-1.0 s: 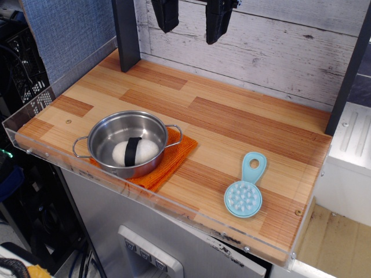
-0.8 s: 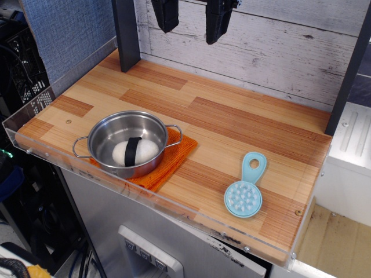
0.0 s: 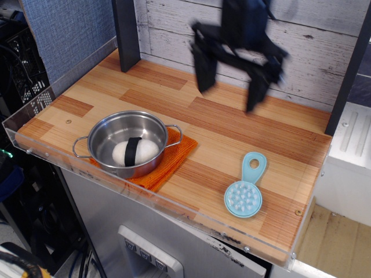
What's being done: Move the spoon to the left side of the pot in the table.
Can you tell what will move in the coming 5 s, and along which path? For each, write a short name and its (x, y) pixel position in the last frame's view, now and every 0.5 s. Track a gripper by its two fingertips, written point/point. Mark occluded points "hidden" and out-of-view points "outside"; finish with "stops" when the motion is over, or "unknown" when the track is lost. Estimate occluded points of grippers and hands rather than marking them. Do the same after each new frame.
light blue spoon-shaped brush: (246, 186) (246, 186) (246, 186) (246, 186) (244, 185) (247, 185) (248, 184) (252, 144) (217, 78) (119, 64) (50, 68)
black robot gripper: (204, 92)/(250, 112) (224, 145)/(271, 169) (226, 185)/(273, 210) (214, 197)/(261, 221) (212, 206)/(259, 228) (216, 206)/(262, 227) (220, 206)/(259, 224) (221, 161)/(260, 180) (183, 96)/(218, 114) (88, 83)/(121, 93) (22, 86)/(52, 91)

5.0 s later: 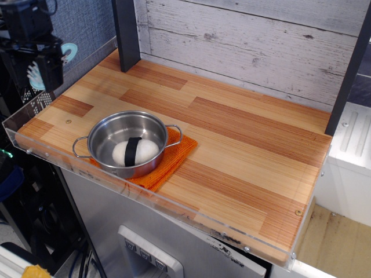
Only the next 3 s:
light blue spoon-shaped brush: (50, 68) (81, 77) (111, 87) (88, 101) (96, 107) (99, 107) (99, 107)
black robot gripper: (22, 86)/(52, 91) (52, 92)/(78, 100) (82, 98)/(104, 108) (59, 114)/(83, 122) (66, 114)/(90, 125) (73, 77)/(97, 91) (88, 59)/(123, 70)

